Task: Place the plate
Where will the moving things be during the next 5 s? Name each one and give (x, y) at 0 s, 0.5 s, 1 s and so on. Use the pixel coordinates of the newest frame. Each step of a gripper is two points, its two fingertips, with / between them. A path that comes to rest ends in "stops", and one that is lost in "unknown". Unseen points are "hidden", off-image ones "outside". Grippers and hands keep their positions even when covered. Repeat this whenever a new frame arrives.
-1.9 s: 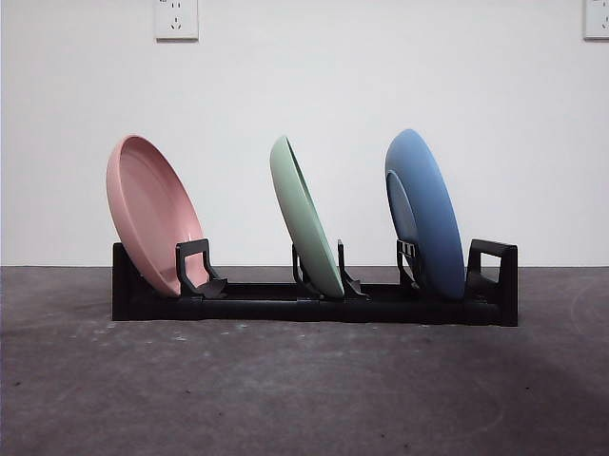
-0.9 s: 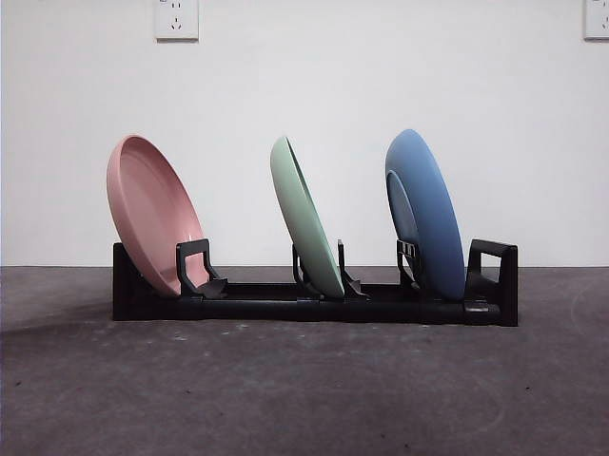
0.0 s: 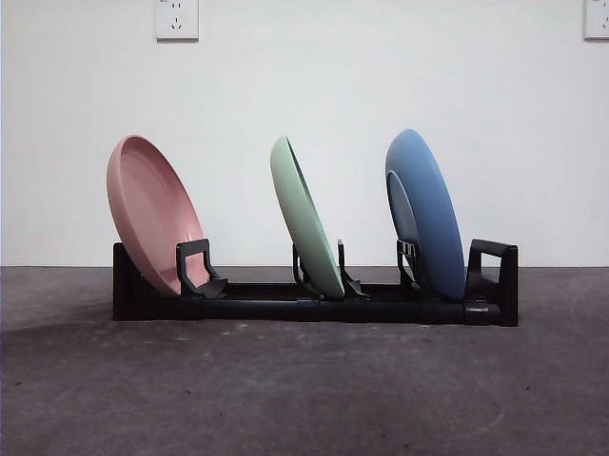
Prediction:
blue plate: (425, 215) (425, 215) (425, 215) (425, 215) (425, 215) (425, 215) (422, 210) (427, 161) (445, 57) (504, 48) (509, 55)
right gripper: outside outside (459, 0)/(510, 44) (425, 29)/(480, 90) (390, 89)/(442, 145) (384, 135)/(416, 159) (392, 138)/(400, 140) (393, 129)/(401, 131) outside outside outside

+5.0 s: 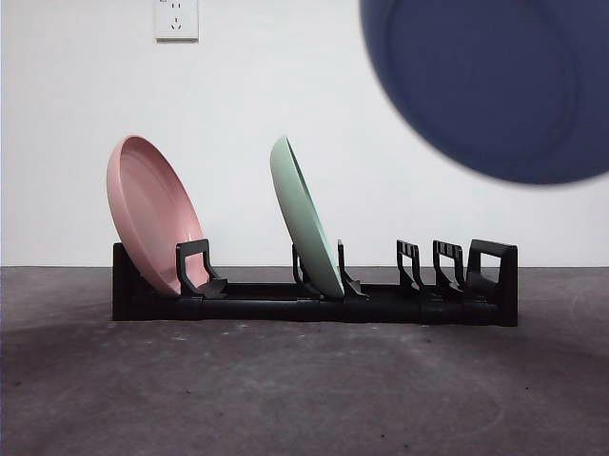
blue plate: (509, 55) (468, 228) (406, 318) (388, 355) (370, 365) (365, 382) stops
left gripper: outside outside outside outside outside outside outside outside (72, 81)/(167, 55) (92, 117)/(165, 132) (110, 140)/(149, 164)
right gripper: outside (378, 168)/(397, 155) (305, 314)/(319, 300) (281, 377)/(296, 360) (202, 329)/(267, 321) (103, 177)/(257, 213) outside outside outside outside outside

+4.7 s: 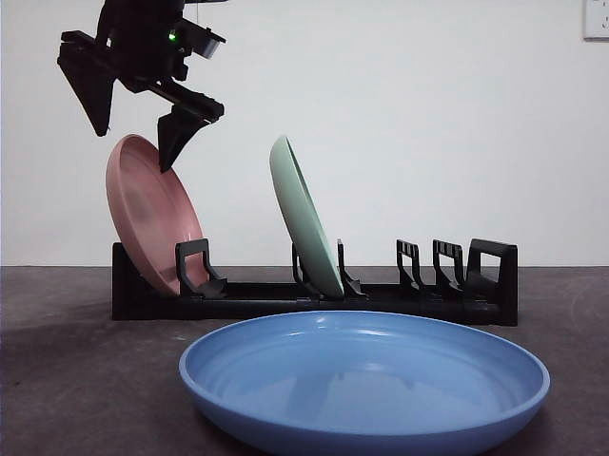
pink plate: (155, 216) (155, 216) (152, 212) (137, 174) (149, 100) (219, 5) hidden (224, 53) (306, 268) (356, 302) (374, 344)
left gripper: (102, 135)/(164, 172) (117, 144)/(136, 157) (121, 140)/(125, 145) (113, 97)/(118, 103) (97, 42)/(101, 47) outside outside outside (179, 237)/(191, 231) (220, 283)/(229, 277) (230, 315)/(238, 309)

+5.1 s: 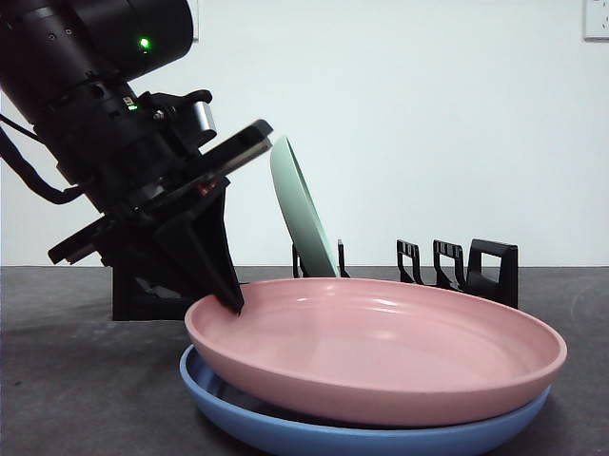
pink plate: (376, 350) (360, 365) stops
green plate: (306, 217) (306, 217) (306, 217) (306, 217) (306, 217) (306, 217) (306, 217) (306, 217) (310, 202) (332, 81) (411, 31)
left gripper: (230, 318)/(239, 313) (218, 324)/(249, 308) (183, 274)/(275, 228) outside outside outside outside outside outside outside outside
right gripper: outside outside outside outside (340, 16)/(380, 50) (270, 83)/(315, 133) (264, 130)/(299, 166) (270, 147)/(282, 153) (281, 130)/(290, 131) outside outside

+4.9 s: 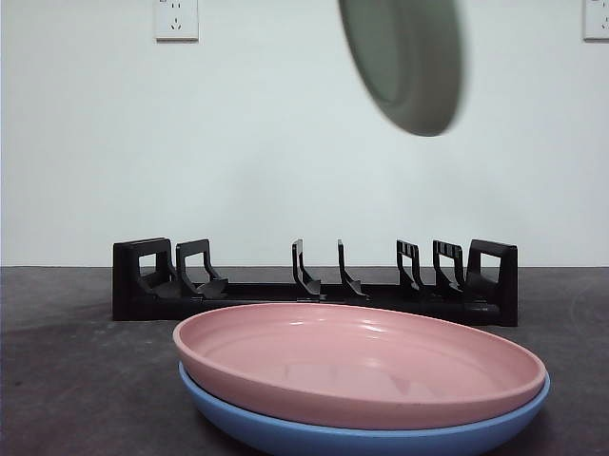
green plate: (401, 38) (438, 16) (428, 119) (400, 263) (376, 313) (363, 347) stops
right gripper: outside outside outside (285, 250)/(297, 238) (248, 311)/(263, 296) (208, 325)/(299, 288) (219, 80)/(359, 108) outside outside outside outside

